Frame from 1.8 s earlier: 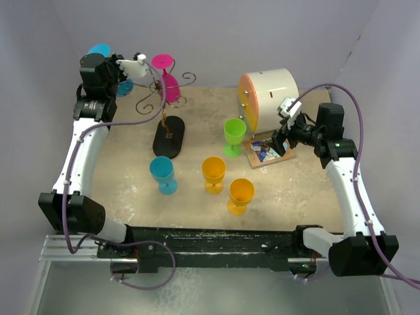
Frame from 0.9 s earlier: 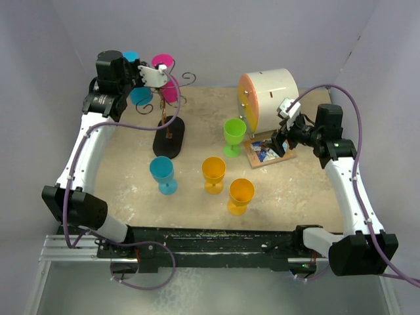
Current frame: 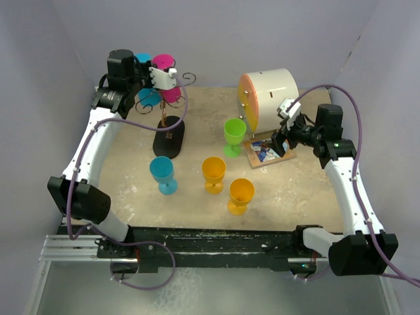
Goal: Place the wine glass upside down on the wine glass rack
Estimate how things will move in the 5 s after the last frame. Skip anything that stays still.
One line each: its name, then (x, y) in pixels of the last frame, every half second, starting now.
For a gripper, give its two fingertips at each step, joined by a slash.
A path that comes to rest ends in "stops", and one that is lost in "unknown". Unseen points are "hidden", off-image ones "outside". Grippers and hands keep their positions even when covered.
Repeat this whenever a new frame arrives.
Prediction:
robot's left gripper: (139, 64)/(139, 64) (141, 63)/(141, 63) (140, 60)/(140, 60) (140, 60)/(140, 60) (141, 62)/(141, 62) (136, 63)/(136, 63) (137, 66)/(137, 66) (136, 66)/(136, 66) (137, 68)/(137, 69) (137, 70)/(137, 72) (135, 67)/(137, 77)

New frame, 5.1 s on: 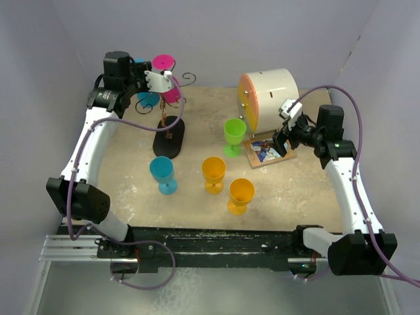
green wine glass: (234, 136) (234, 136) (234, 136) (234, 136) (234, 136) (234, 136) (233, 137) (237, 127) (242, 117) (242, 94) (233, 81)
robot's left gripper: (134, 65)/(137, 77) (133, 60)/(138, 79) (130, 63)/(143, 88) (116, 66)/(142, 87) (108, 69)/(137, 87) (107, 71)/(136, 89) (106, 71)/(135, 89) (106, 71)/(135, 89) (112, 73)/(140, 90) (130, 74)/(154, 90) (160, 77)/(177, 88)
robot's right gripper: (268, 143)/(282, 124) (268, 142)/(282, 124) (268, 142)/(282, 124) (256, 133)/(268, 115) (232, 122)/(243, 105) (229, 127)/(237, 114) (233, 128)/(238, 121) (235, 127)/(235, 126) (246, 108)/(246, 108) (258, 75)/(259, 75) (250, 66)/(250, 66)

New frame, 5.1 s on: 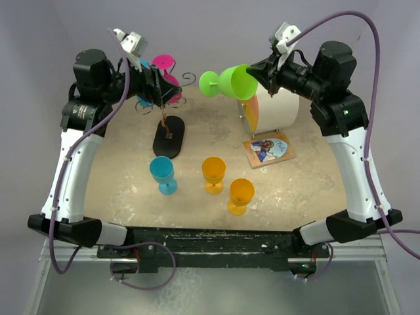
green wine glass: (231, 82) (226, 88) (227, 89) (226, 92) (220, 92) (198, 80) (183, 62) (183, 49) (195, 53) (204, 63) (204, 71)
robot's left gripper: (164, 77)/(181, 88) (189, 86)/(198, 89) (198, 94)/(201, 95) (200, 95)/(200, 95) (190, 89)/(190, 89) (168, 81)/(168, 81) (140, 56)/(140, 56) (150, 42)/(150, 42) (169, 34)/(169, 34) (184, 47)/(184, 47) (189, 53)/(189, 53)
robot's right gripper: (247, 68)/(248, 67) (241, 72)/(241, 72) (242, 73)/(242, 73) (242, 77)/(242, 77) (238, 93)/(250, 70) (253, 100)/(269, 72) (269, 98)/(290, 79) (265, 125)/(281, 109) (264, 137)/(278, 121) (269, 136)/(283, 120) (269, 136)/(283, 120)

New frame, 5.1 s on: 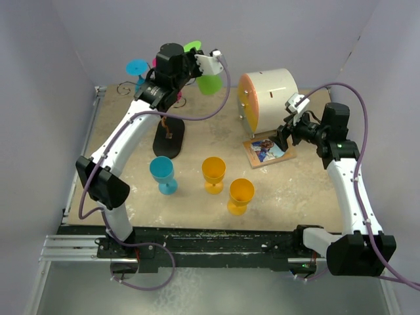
green wine glass: (204, 72) (200, 79) (194, 85) (191, 89) (190, 93) (190, 98) (191, 100) (192, 101) (194, 100) (196, 99) (195, 97)
robot's left gripper: (189, 54)/(189, 54) (187, 60)/(187, 60) (182, 67)/(182, 67) (179, 70)/(179, 70) (176, 73)/(176, 73) (178, 79)/(178, 79) (180, 80)/(180, 80) (183, 80)/(183, 80) (186, 80)/(186, 80) (188, 79)/(188, 79) (187, 77)/(187, 77)

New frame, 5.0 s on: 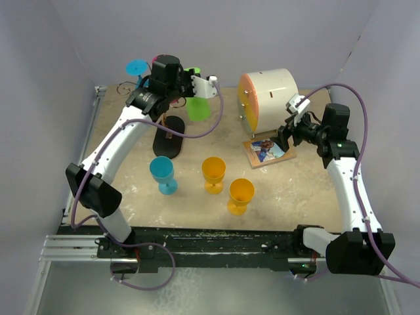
green wine glass: (196, 97) (193, 98) (193, 96) (193, 93) (190, 94) stops
robot's left gripper: (187, 77)/(187, 77) (184, 77)/(184, 77) (182, 78)/(182, 79) (181, 79)/(182, 82) (179, 78)/(180, 83) (173, 75)/(175, 83) (156, 90)/(160, 100) (147, 136)/(158, 155) (129, 137)/(149, 155) (120, 133)/(142, 149) (120, 130)/(142, 145)
robot's right gripper: (270, 137)/(284, 121) (270, 137)/(285, 121) (270, 137)/(285, 121) (270, 137)/(285, 121) (270, 137)/(285, 121) (271, 137)/(285, 121) (272, 136)/(287, 120) (271, 139)/(284, 123) (244, 177)/(247, 156) (241, 186)/(242, 172) (242, 180)/(242, 179)

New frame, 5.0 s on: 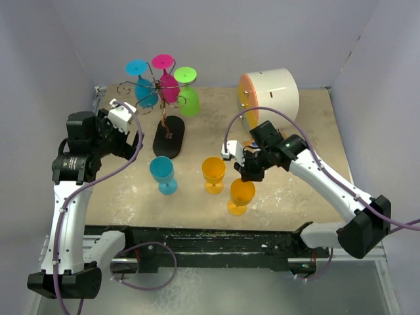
orange wine glass: (241, 195) (251, 177) (253, 131) (240, 99) (229, 93) (225, 95) (225, 97) (224, 99) (214, 100) (192, 104) (161, 110)
robot's left gripper: (119, 130)/(142, 144) (114, 122)/(139, 135) (118, 96)/(143, 113) (142, 86)/(159, 96) (180, 85)/(190, 91) (192, 90)/(196, 91) (197, 92)/(197, 92) (197, 91)/(197, 91) (187, 88)/(187, 88) (162, 87)/(162, 87) (120, 87)/(120, 87)
robot's right gripper: (242, 180)/(242, 179) (264, 165)/(264, 165) (271, 117)/(271, 117) (260, 81)/(260, 81) (246, 78)/(246, 78) (245, 79)/(245, 79) (244, 81)/(244, 81) (244, 85)/(247, 80) (247, 105)/(261, 77) (272, 116)/(293, 89) (275, 123)/(297, 99)

